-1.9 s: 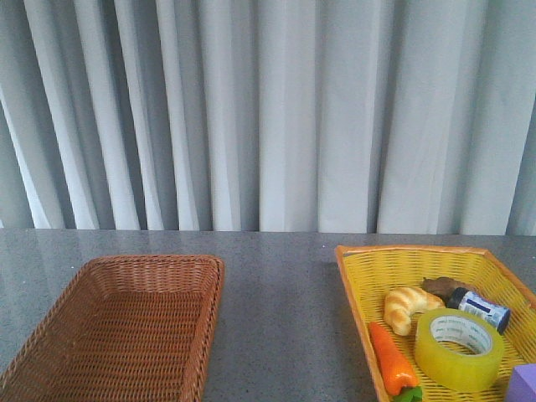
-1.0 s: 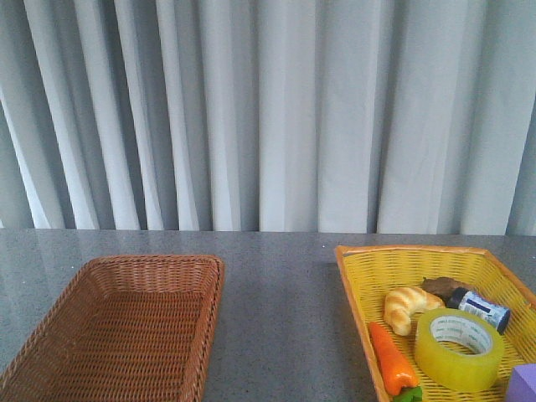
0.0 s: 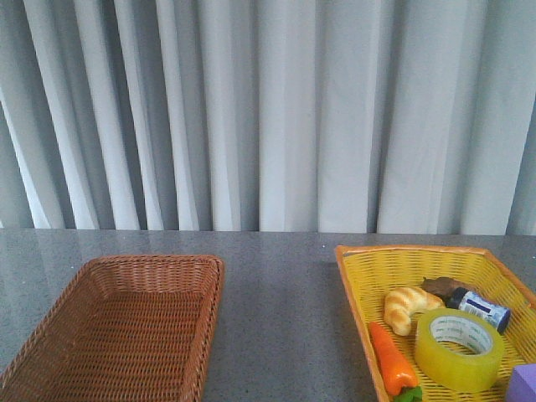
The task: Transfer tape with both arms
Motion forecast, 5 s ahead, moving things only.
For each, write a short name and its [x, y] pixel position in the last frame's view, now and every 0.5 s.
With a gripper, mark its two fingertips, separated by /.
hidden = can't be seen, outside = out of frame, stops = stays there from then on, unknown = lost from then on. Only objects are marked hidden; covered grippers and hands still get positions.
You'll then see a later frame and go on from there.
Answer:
yellow tape roll: [459, 349] [459, 349] [459, 349] [459, 349] [459, 349] [459, 349] [459, 349] [457, 347] [460, 307] [389, 263] [306, 296]
robot's left gripper: outside outside outside/[9, 198] outside/[38, 215] [5, 256]/[45, 257] stops
robot's right gripper: outside outside outside [516, 284]/outside [480, 314]/[532, 314] [492, 342]/outside [470, 343]/[505, 347] [479, 351]/[495, 352] [482, 331]/[498, 332] [424, 233]/[438, 233] [310, 295]/[322, 291]

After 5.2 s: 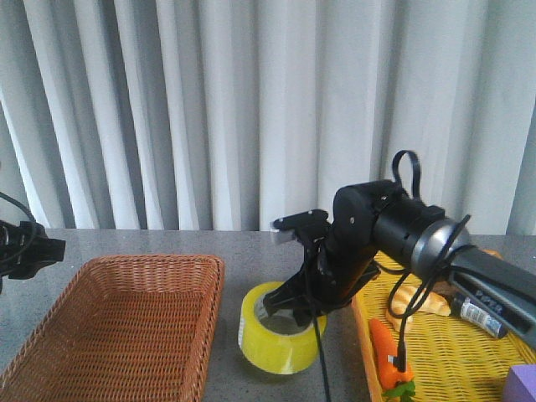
yellow tape roll: [282, 327] [282, 356] [288, 363] [288, 363] [288, 363] [288, 363] [288, 363] [288, 363] [288, 363] [288, 363] [289, 369]
robot's left gripper: [8, 256]/[47, 256] [7, 259]/[47, 259] [7, 259]/[47, 260] [9, 249]/[48, 250] [60, 232]/[95, 237] [219, 189]/[249, 202] [242, 294]/[269, 307] [247, 312]/[275, 324] [247, 335]/[276, 348] [248, 341]/[275, 354] [261, 358]/[278, 367]
robot's right gripper: [300, 315]/[312, 311] [299, 342]/[312, 337] [286, 312]/[311, 304] [362, 175]/[369, 174] outside outside stops

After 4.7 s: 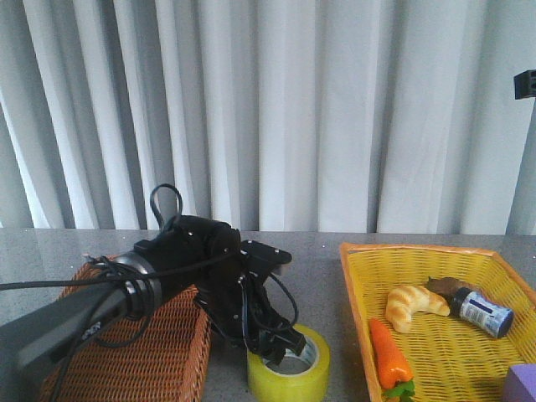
yellow tape roll: [288, 363] [290, 372] [307, 315] [227, 296] [147, 277] [106, 291] [121, 328] [131, 336] stops
robot's left gripper: [255, 348]/[280, 360] [265, 360]/[276, 366] [281, 290]/[293, 295] [179, 173]/[191, 176] [47, 175]/[62, 175] [75, 292]/[88, 291] [92, 325]/[104, 324] [110, 327]/[129, 328] [109, 304]/[137, 305] [58, 117]/[93, 117] outside

